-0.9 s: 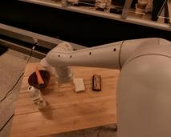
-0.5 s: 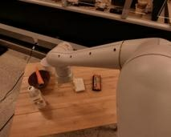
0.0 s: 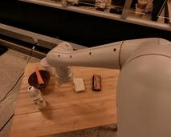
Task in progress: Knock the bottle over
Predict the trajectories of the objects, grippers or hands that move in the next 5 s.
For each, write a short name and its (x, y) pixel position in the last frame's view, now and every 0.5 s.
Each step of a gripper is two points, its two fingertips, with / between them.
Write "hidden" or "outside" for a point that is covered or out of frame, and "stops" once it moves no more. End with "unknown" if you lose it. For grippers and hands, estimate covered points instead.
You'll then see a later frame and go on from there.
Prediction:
clear plastic bottle: (37, 98) (37, 98) (37, 98) (37, 98) (37, 98) (37, 98) (37, 98) (37, 98) (37, 98) (37, 98) (43, 96)
robot's right gripper: (59, 90)/(76, 88) (59, 90)/(76, 88) (59, 90)/(76, 88) (59, 90)/(76, 88) (59, 90)/(76, 88) (58, 94)/(75, 91) (45, 103)/(64, 98) (34, 108)/(55, 103) (28, 101)/(49, 96) (25, 96)/(46, 91) (35, 90)/(54, 85)

